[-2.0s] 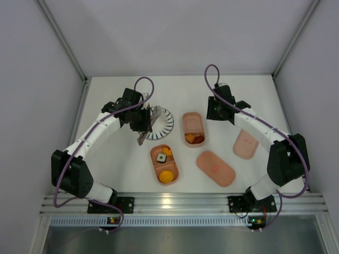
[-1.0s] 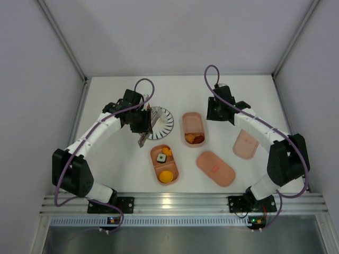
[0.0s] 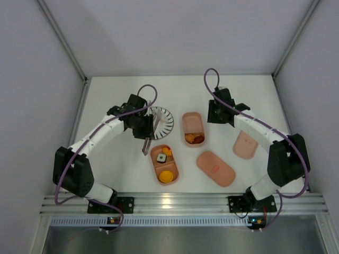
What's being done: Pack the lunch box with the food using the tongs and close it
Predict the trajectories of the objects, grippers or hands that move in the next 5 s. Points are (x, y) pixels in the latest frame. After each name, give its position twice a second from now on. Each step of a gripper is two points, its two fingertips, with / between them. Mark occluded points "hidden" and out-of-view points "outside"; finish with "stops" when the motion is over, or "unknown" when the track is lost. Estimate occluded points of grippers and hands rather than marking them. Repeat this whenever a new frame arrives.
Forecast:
robot's left gripper: (148, 139)/(154, 139) (148, 142)/(154, 142) (146, 137)/(153, 136) (144, 134)/(153, 134) (146, 139)/(154, 138) (143, 139)/(150, 136) (146, 144)/(151, 140) (145, 143)/(149, 139) (145, 145)/(149, 140) stops

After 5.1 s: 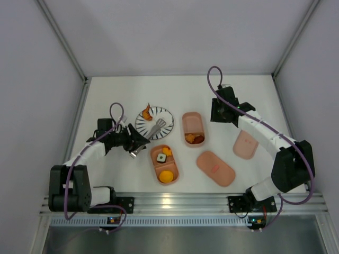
metal tongs: (148, 137) (149, 138) (149, 137) (150, 137) (150, 138) (151, 135) (151, 135) (151, 135) (150, 132) (154, 129) (163, 130)
fried egg: (163, 120) (163, 120) (163, 120) (163, 120) (163, 120) (163, 120) (163, 120) (163, 119) (165, 114) (171, 110) (184, 114)
robot's left gripper: (146, 147)/(150, 142) (147, 147)/(151, 142) (148, 147)/(151, 142) (148, 147)/(152, 142) (149, 147)/(152, 142) (149, 145)/(152, 139) (150, 144)/(153, 138) (151, 142)/(152, 139) (150, 138)/(151, 136) (153, 136)/(155, 134) (162, 136)/(164, 135)

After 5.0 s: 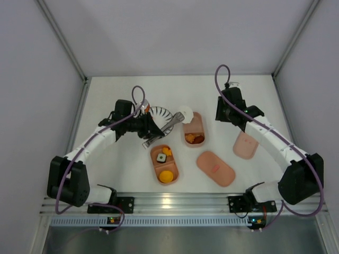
metal tongs: (164, 130) (166, 124) (171, 120) (175, 123) (177, 127) (180, 129) (182, 130) stops
fried egg: (185, 114) (186, 114) (188, 111) (189, 114) (190, 119) (191, 122) (191, 124) stops
robot's left gripper: (162, 136)/(164, 135) (164, 129)/(167, 129) (167, 123)/(171, 124) (168, 128)/(172, 130) (170, 128)/(174, 131) (173, 129)/(177, 132) (175, 131)/(178, 133) (175, 131)/(180, 135) (176, 132)/(181, 137) stops
robot's right gripper: (218, 115)/(225, 116) (222, 114)/(228, 115) (225, 115)/(231, 116) (226, 116)/(233, 117) (227, 118)/(234, 119) (228, 118)/(235, 119) stops

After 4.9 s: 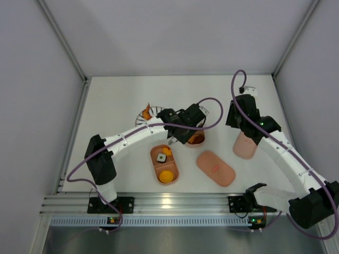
metal tongs: (183, 131) (182, 130) (182, 130) (181, 128) (152, 114) (141, 117) (143, 118) (144, 122) stops
robot's left gripper: (178, 133)/(183, 138) (176, 133)/(182, 138) (176, 133)/(182, 137) (179, 132)/(185, 137) (149, 115)/(158, 117) (133, 124)/(144, 124) (138, 125)/(147, 124) (139, 129)/(147, 129) (139, 130)/(148, 129) stops

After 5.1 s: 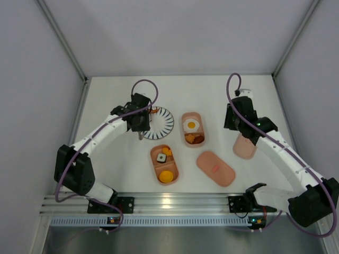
metal tongs: (145, 123) (149, 123) (158, 123) (171, 129) (175, 131) (176, 130) (176, 127) (168, 125) (154, 128) (145, 133) (143, 135)
orange shrimp: (153, 111) (159, 109) (174, 106) (189, 115) (194, 118) (189, 122) stops
robot's left gripper: (142, 129)/(147, 129) (142, 128)/(148, 127) (151, 125)/(156, 125) (169, 135)/(175, 136) (172, 136)/(177, 136) (172, 135)/(178, 136) (171, 134)/(180, 135) (164, 127)/(173, 127) (147, 135)/(157, 135) (135, 138)/(146, 136) (136, 141)/(146, 139)

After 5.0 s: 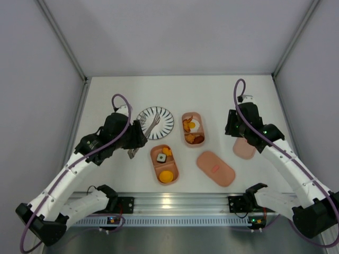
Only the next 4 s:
metal tongs: (143, 135) (161, 144) (171, 147) (178, 147) (179, 148) (179, 147) (180, 146) (180, 141) (180, 134)
golden fried food piece: (190, 138) (190, 138) (190, 138) (190, 138) (190, 138) (191, 137) (191, 136) (192, 130) (192, 123)
robot's left gripper: (136, 141)/(147, 140) (155, 147)/(164, 150) (162, 150)/(171, 154) (170, 148)/(179, 152) (170, 148)/(179, 152) (173, 148)/(180, 152) (174, 147)/(180, 150) (176, 142)/(181, 146) (177, 136)/(183, 140)

